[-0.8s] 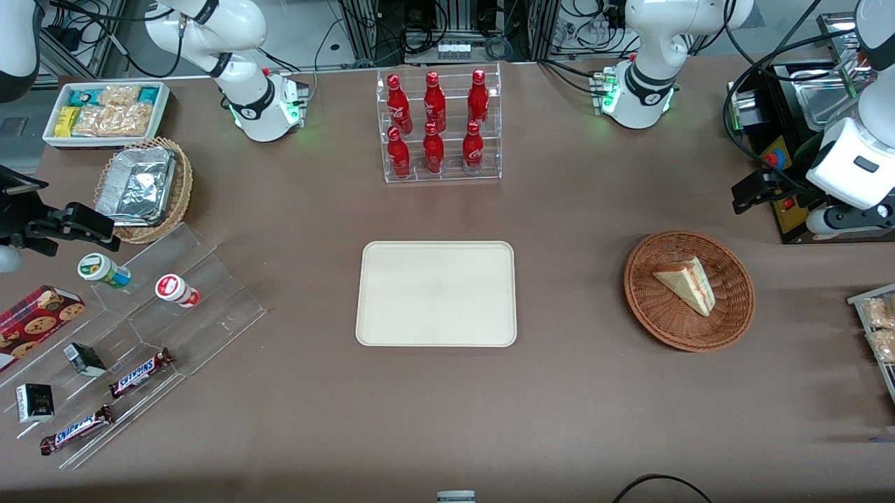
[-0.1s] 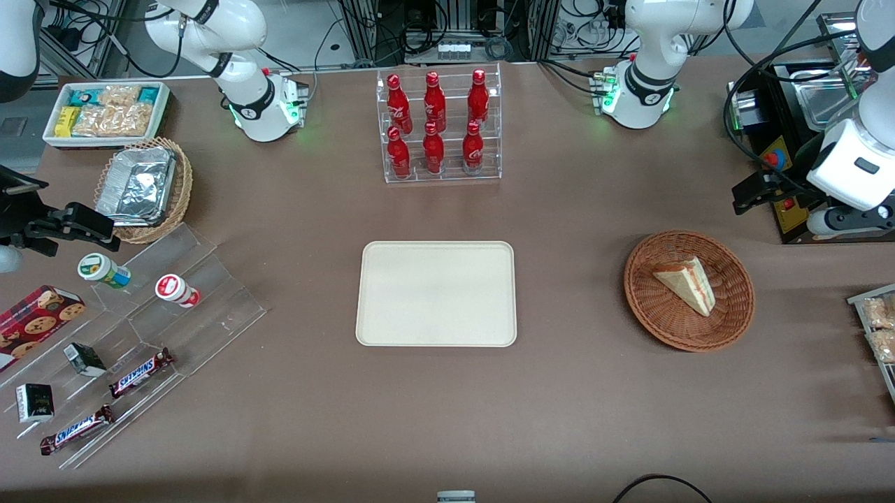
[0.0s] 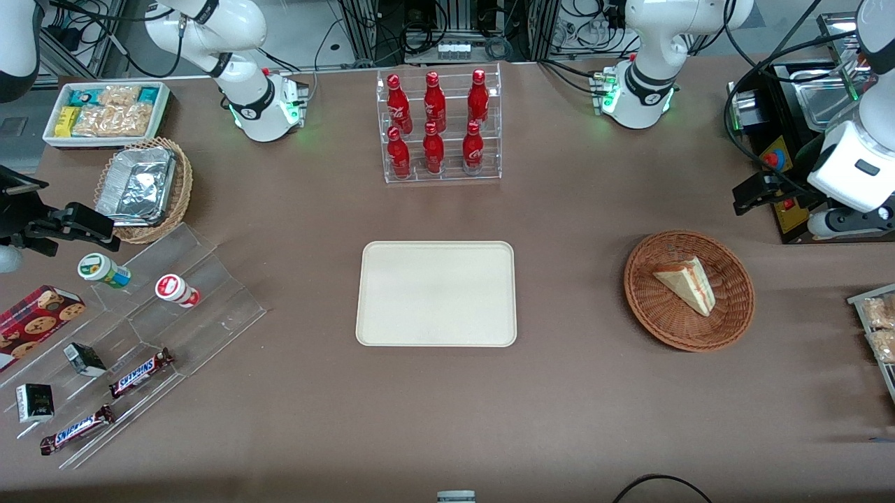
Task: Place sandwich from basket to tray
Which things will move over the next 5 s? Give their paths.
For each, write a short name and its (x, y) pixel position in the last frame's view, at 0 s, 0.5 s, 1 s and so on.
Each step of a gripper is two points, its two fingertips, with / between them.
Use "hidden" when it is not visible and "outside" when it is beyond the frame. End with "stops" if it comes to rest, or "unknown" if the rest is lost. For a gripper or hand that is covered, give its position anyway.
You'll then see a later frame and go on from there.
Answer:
triangular sandwich: (688, 284) (688, 284) (688, 284) (688, 284) (688, 284) (689, 281) (689, 279) (669, 291) (594, 291) (551, 290) (514, 286)
gripper: (739, 210)/(797, 203) (745, 227)/(794, 208) (727, 271)/(756, 238) (709, 289)/(729, 255) (683, 293)/(703, 262) (675, 292)/(691, 265) (682, 281)/(693, 263) (679, 300)/(685, 279) (587, 298)/(596, 277) (538, 292)/(551, 276) (505, 272)/(522, 266)

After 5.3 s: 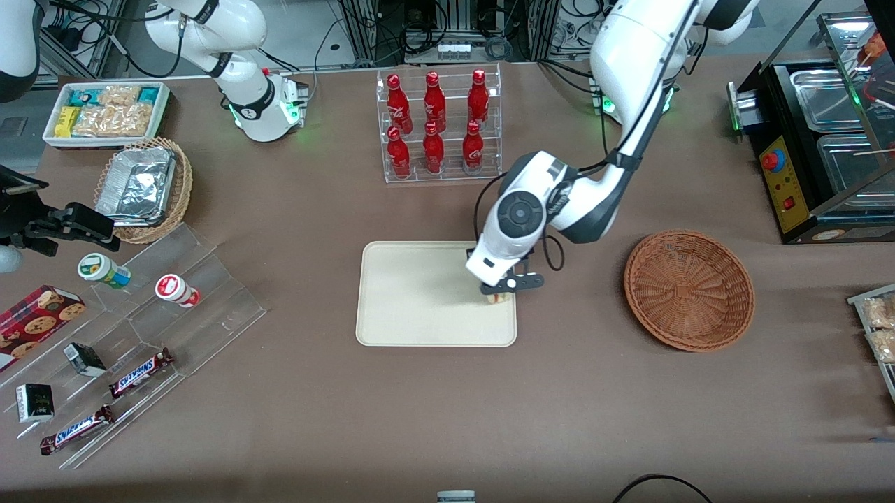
triangular sandwich: (494, 279) (484, 277) (486, 283) (487, 290) (486, 294) stops
gripper: (487, 262)/(504, 259) (478, 261)/(494, 260) (483, 269)/(499, 268) (484, 279)/(502, 279) (479, 286)/(497, 285) (472, 285)/(494, 284) (488, 280)/(528, 275) (582, 289)/(626, 277) (648, 259)/(698, 250) (701, 214)/(756, 210) (728, 202)/(787, 198)

